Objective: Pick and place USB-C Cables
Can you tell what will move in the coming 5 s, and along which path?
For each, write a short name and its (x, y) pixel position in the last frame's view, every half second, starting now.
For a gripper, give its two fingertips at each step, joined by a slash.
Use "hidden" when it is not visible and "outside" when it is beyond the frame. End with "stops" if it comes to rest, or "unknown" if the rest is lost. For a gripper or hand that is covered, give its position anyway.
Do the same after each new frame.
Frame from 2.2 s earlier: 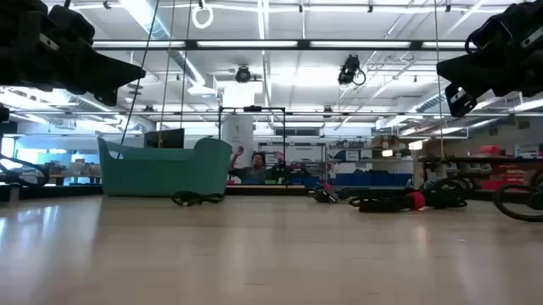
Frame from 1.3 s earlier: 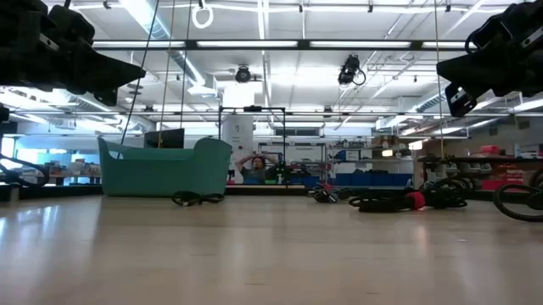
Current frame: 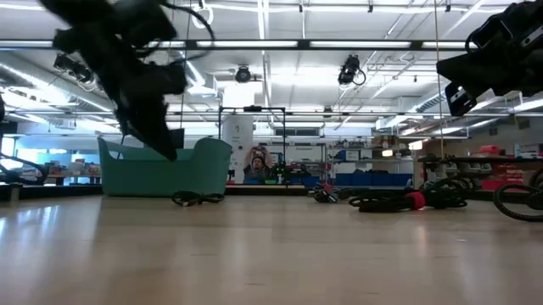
small black bundled cable: (198, 198) (199, 198) (205, 197) (196, 176) (186, 156) hidden hidden hidden hidden hidden hidden
robot's left gripper: (176, 158)/(177, 158) (206, 191)/(222, 191) (205, 207)/(207, 207) (203, 115)/(204, 114) (197, 147)/(200, 146) (199, 166)/(208, 164) (208, 91)/(219, 84) (167, 21)/(151, 1) outside outside outside

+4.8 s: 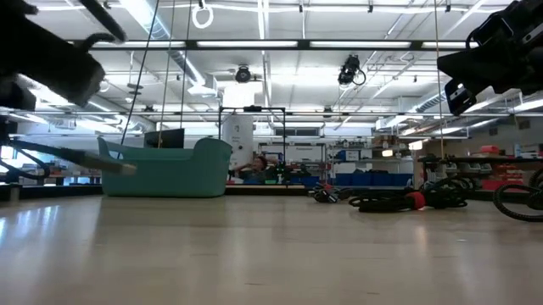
black cable with protruding plug: (34, 151) (127, 54) (154, 125) hidden hidden hidden hidden hidden hidden hidden hidden
black cable with red strap: (408, 200) (408, 200) (408, 200) (408, 200) (408, 200) (408, 200) (408, 200) (408, 200) (405, 199) (355, 174) (196, 90)
robot's left gripper: outside (124, 76)/(124, 76) (159, 127)/(159, 127) (147, 158)/(149, 161) (141, 127)/(146, 137) (168, 91)/(175, 95) (213, 46)/(225, 39) (385, 123)/(408, 115) (386, 201)/(407, 203) (337, 190)/(340, 191) (166, 72)/(169, 73)

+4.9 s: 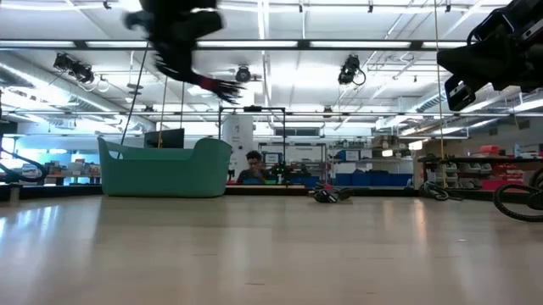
black cable with red strap: (199, 80) (186, 132) hidden hidden hidden hidden hidden hidden hidden hidden hidden
robot's left gripper: (186, 79)/(189, 80) (154, 116)/(157, 118) (181, 160)/(186, 160) (185, 126)/(201, 124) (224, 87)/(234, 82) (260, 86)/(271, 78) (280, 94)/(294, 88) (282, 103)/(297, 97) (280, 106)/(296, 100) (270, 110)/(285, 100) (239, 87)/(253, 69)
robot's right gripper: (437, 59)/(436, 60) (437, 59)/(436, 60) (437, 60)/(436, 61) (437, 59)/(436, 61) (437, 59)/(436, 60) (438, 41)/(436, 42) (478, 8)/(476, 9) (487, 16)/(481, 21) outside/(536, 8) outside outside

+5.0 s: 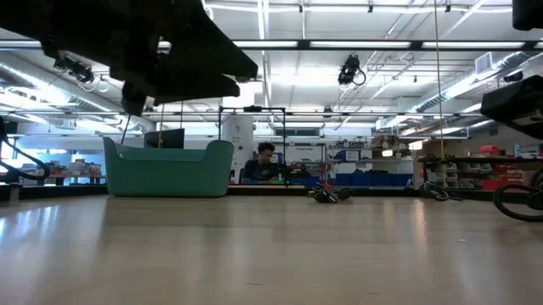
loosely coiled black cable: hidden (363, 213) (260, 157) (274, 158) (256, 130) (198, 85) (176, 138) hidden hidden hidden hidden
robot's left gripper: (239, 87)/(253, 69) (213, 60)/(220, 46) (274, 53)/(274, 80) (264, 128)/(262, 150) (258, 113)/(258, 115) (178, 56)/(178, 57) (158, 124)/(158, 125) (149, 151)/(155, 154) (162, 115)/(169, 119) (207, 62)/(211, 59) (234, 29)/(235, 20)
robot's right gripper: outside (332, 213)/(331, 212) (261, 151)/(261, 151) (264, 153)/(264, 153) (278, 139)/(273, 146) (319, 164)/(322, 164) (343, 152)/(344, 156) (360, 144)/(356, 150) (374, 98)/(370, 105) (423, 59)/(414, 68) outside/(534, 133)

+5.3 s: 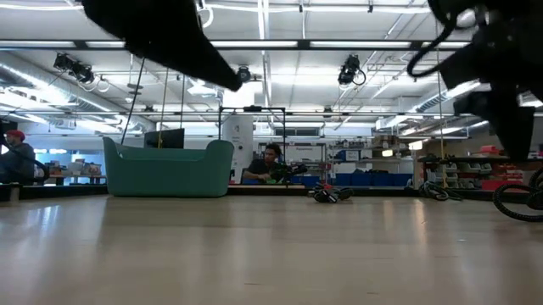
black braided looped cable: (528, 198) (474, 177) (384, 141) (279, 53) (283, 66) (293, 68) (210, 47) (186, 81) (179, 109) (173, 136) (168, 158)
robot's left gripper: (238, 84)/(238, 83) (240, 136)/(242, 141) (228, 155)/(231, 155) (264, 95)/(269, 88) (283, 64)/(288, 47) (295, 57)/(297, 53) (218, 43)/(221, 41) (195, 94)/(197, 93) (177, 170)/(181, 169) (159, 140)/(174, 137) (138, 89)/(150, 86)
robot's right gripper: outside/(528, 164) outside (353, 139)/(352, 140) (271, 10)/(270, 14) (271, 24)/(269, 27) (274, 14)/(267, 29) (306, 63)/(304, 75) (326, 112)/(323, 126) (326, 114)/(323, 128) (324, 107)/(321, 122) (328, 114)/(324, 126)

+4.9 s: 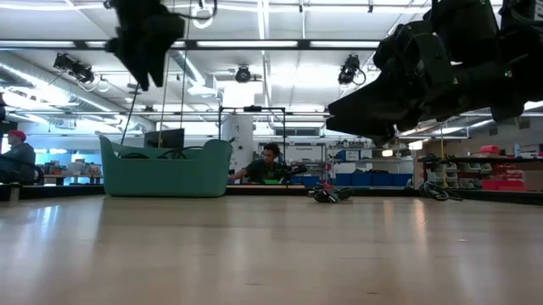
black figure-eight bundled cable: hidden hidden hidden hidden hidden (75, 130) (181, 80) (195, 121) (180, 151) (174, 158) (173, 159)
robot's left gripper: (149, 90)/(161, 88) (2, 125)/(25, 114) outside outside outside (54, 145)/(58, 142) (187, 95)/(192, 94) (208, 116)/(211, 115) (182, 179)/(187, 177) (189, 149)/(204, 140) (229, 114)/(241, 110)
robot's right gripper: (328, 112)/(324, 126) (328, 117)/(323, 125) (327, 118)/(322, 126) (326, 117)/(322, 127) (321, 122)/(320, 130) (318, 124)/(320, 133) (323, 121)/(323, 132) (338, 124)/(336, 134) (340, 130)/(338, 138) (340, 133)/(340, 139) (364, 112)/(364, 118)

